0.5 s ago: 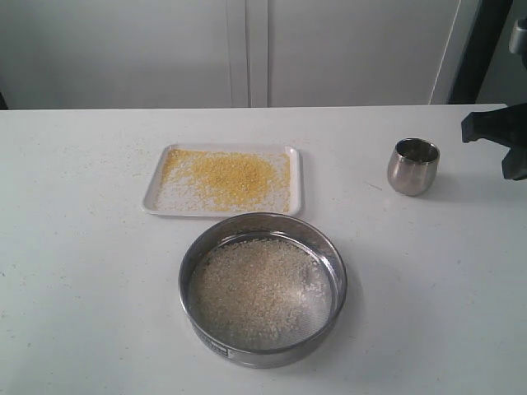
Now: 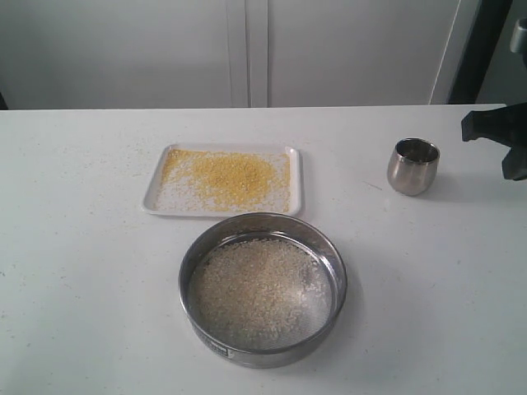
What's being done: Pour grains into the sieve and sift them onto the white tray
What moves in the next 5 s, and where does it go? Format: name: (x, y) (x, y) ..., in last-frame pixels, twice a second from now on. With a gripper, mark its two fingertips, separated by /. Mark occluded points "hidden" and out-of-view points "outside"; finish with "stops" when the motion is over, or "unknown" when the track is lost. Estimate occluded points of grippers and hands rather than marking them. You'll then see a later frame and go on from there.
robot's right gripper: (507, 170)/(508, 170) (507, 170)/(507, 170) (507, 170)/(507, 170) (507, 169)/(507, 169) (507, 169)/(507, 169) outside outside outside outside outside outside

